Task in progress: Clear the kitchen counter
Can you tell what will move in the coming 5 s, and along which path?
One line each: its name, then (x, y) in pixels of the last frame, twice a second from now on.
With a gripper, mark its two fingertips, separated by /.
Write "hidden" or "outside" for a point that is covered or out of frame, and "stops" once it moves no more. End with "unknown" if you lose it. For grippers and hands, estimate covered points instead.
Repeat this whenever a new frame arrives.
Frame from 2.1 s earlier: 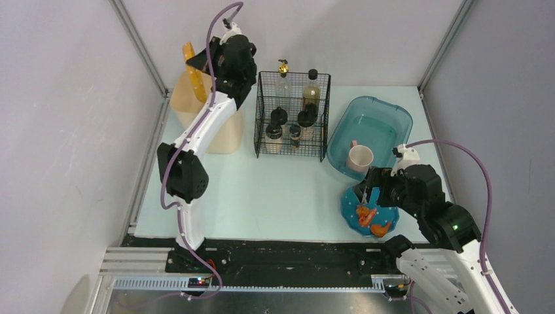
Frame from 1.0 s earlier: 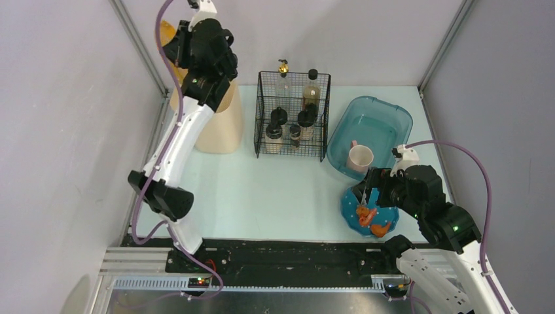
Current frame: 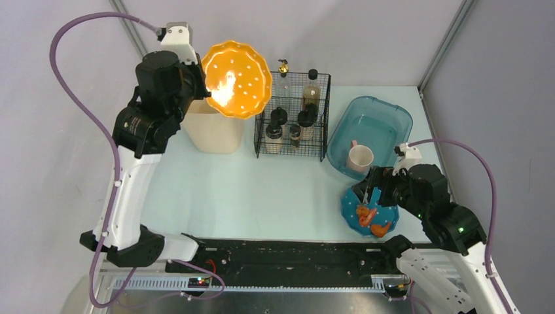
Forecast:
orange dotted plate: (236, 79) (261, 106) (287, 132) (304, 151) (307, 156) (307, 159) (308, 162) (311, 165) (324, 150) (345, 135) (365, 125)
robot's left gripper: (204, 73)/(204, 73) (248, 105)/(248, 105) (272, 130)/(272, 130) (279, 134)/(279, 134) (281, 137)/(281, 137) (283, 140)/(283, 140) (283, 139)/(283, 139) (287, 132)/(296, 133) (275, 134)/(286, 134) (263, 145)/(274, 147) (261, 161)/(272, 166)
robot's right gripper: (353, 187)/(377, 185) (363, 175)/(389, 172) (349, 155)/(371, 158) (334, 151)/(353, 155) (329, 153)/(343, 157) (328, 156)/(334, 158) (334, 157)/(336, 158) (337, 160)/(338, 160) (350, 147)/(351, 149) (369, 137)/(371, 139) (390, 128)/(391, 131)

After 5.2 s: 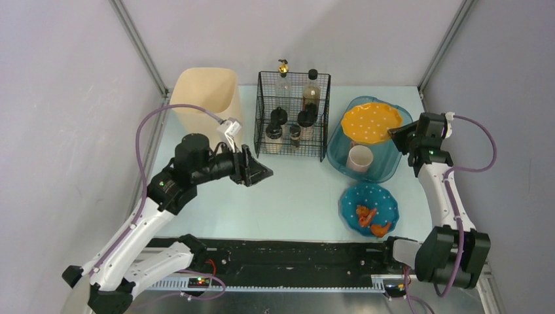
robot's left gripper: (261, 165)/(272, 171) (261, 175)/(272, 184) (260, 178)/(270, 187) (259, 179)/(269, 187) (258, 178)/(269, 185) (258, 177)/(268, 185) stops
robot's right gripper: (391, 131)/(393, 134) (400, 133)/(402, 136) (393, 139)/(394, 141) (387, 128)/(390, 132) (381, 136)/(389, 146) (384, 131)/(397, 141) (379, 133)/(394, 143) (347, 172)/(358, 174) (341, 203)/(347, 204) (335, 208)/(345, 209) (333, 207)/(343, 208)

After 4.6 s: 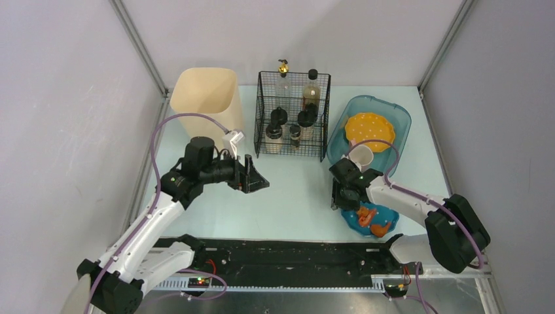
blue dotted plate: (369, 209) (366, 209) (332, 205) (304, 203) (300, 203) (300, 203) (300, 203) (301, 203) (301, 203) (302, 200) (295, 202)
toy chicken drumstick: (380, 229) (376, 230) (341, 227) (311, 223) (308, 223) (308, 223) (308, 223) (309, 223) (310, 223) (313, 219) (306, 222)
red toy shrimp: (369, 217) (364, 217) (329, 214) (301, 211) (297, 211) (297, 211) (298, 211) (298, 211) (299, 211) (300, 209) (294, 211)
toy fried chicken wing: (362, 212) (358, 212) (324, 209) (295, 207) (291, 206) (291, 206) (292, 206) (292, 206) (293, 206) (294, 204) (288, 205)
robot's left gripper: (255, 176)/(269, 183) (254, 176)/(268, 182) (254, 175)/(268, 181) (249, 172)/(265, 178) (244, 172)/(261, 175) (254, 188)/(270, 185) (264, 201)/(281, 195) (270, 204)/(283, 200) (276, 202)/(284, 199) (282, 201)/(282, 201) (272, 205)/(272, 205)
robot's right gripper: (334, 207)/(344, 209) (332, 207)/(343, 208) (297, 201)/(307, 202) (267, 200)/(276, 200) (275, 191)/(285, 190) (299, 188)/(311, 186) (319, 198)/(332, 196) (325, 200)/(339, 198) (328, 202)/(341, 200) stops

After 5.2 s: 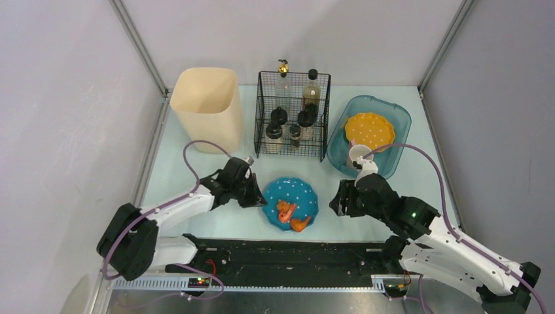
blue dotted plate: (290, 204) (290, 183) (279, 139) (252, 90) (206, 61) (182, 64) (173, 76) (180, 82) (189, 79) (192, 71) (192, 63)
toy chicken drumstick: (299, 225) (300, 207) (291, 162) (269, 109) (228, 73) (205, 75) (197, 90) (201, 100) (205, 105) hidden hidden
red toy shrimp: (289, 213) (288, 194) (279, 153) (258, 102) (217, 71) (194, 74) (186, 87) (192, 98) (197, 101) hidden hidden
toy fried chicken wing: (283, 207) (282, 188) (271, 148) (248, 101) (206, 73) (184, 75) (177, 88) (182, 97) (189, 99) hidden hidden
robot's left gripper: (267, 203)/(267, 203) (265, 181)/(265, 181) (250, 142)/(250, 142) (227, 96)/(227, 96) (186, 76)/(186, 76) (161, 80)/(161, 80) (151, 92)/(151, 92) (158, 89)/(158, 89) (161, 77)/(161, 77) (171, 66)/(171, 66) (181, 56)/(181, 56)
robot's right gripper: (331, 203)/(345, 202) (334, 204)/(347, 204) (338, 206)/(351, 206) (338, 206)/(352, 206) (339, 207)/(353, 207) (342, 208)/(355, 208) stops

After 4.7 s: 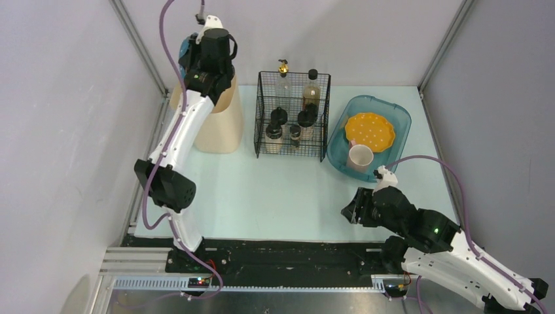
blue dotted plate: (193, 66) (191, 60) (201, 66) (236, 99) (264, 135) (270, 155) (276, 167) (281, 169) (285, 170) (302, 165) (339, 144)
robot's left gripper: (181, 59)/(181, 59) (178, 55)/(178, 55) (173, 62)/(173, 62) (215, 91)/(215, 91) (236, 130)/(236, 130) (244, 160)/(244, 160) (248, 162)/(248, 162) (254, 165)/(254, 165) (257, 167)/(257, 167) (255, 165)/(266, 162) (256, 168)/(268, 166)
robot's right gripper: (343, 211)/(356, 212) (342, 211)/(355, 212) (339, 209)/(352, 209) (336, 192)/(352, 190) (325, 179)/(343, 176) (308, 168)/(325, 167) (300, 171)/(315, 172) (299, 171)/(307, 172) (303, 169)/(306, 170) (320, 168)/(323, 169) (359, 145)/(361, 148)

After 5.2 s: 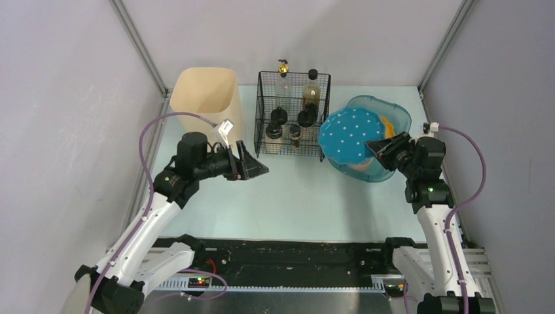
blue dotted plate: (352, 135) (367, 129) stops
robot's left gripper: (255, 169)/(268, 169) (254, 177)/(268, 181) (256, 182)/(269, 187) (255, 182)/(268, 186) (255, 181)/(268, 186) (255, 182)/(268, 186) (255, 183)/(268, 186) (254, 182)/(268, 185) (253, 181)/(267, 184) (248, 178)/(264, 181) (235, 169)/(254, 173)
robot's right gripper: (367, 143)/(369, 146) (381, 137)/(383, 141) (385, 128)/(386, 133) (381, 134)/(382, 138) (381, 137)/(382, 141) (380, 129)/(383, 140) (378, 124)/(386, 144) (377, 131)/(389, 151) (374, 121)/(393, 138) (351, 137)/(377, 141) (349, 167)/(373, 160)

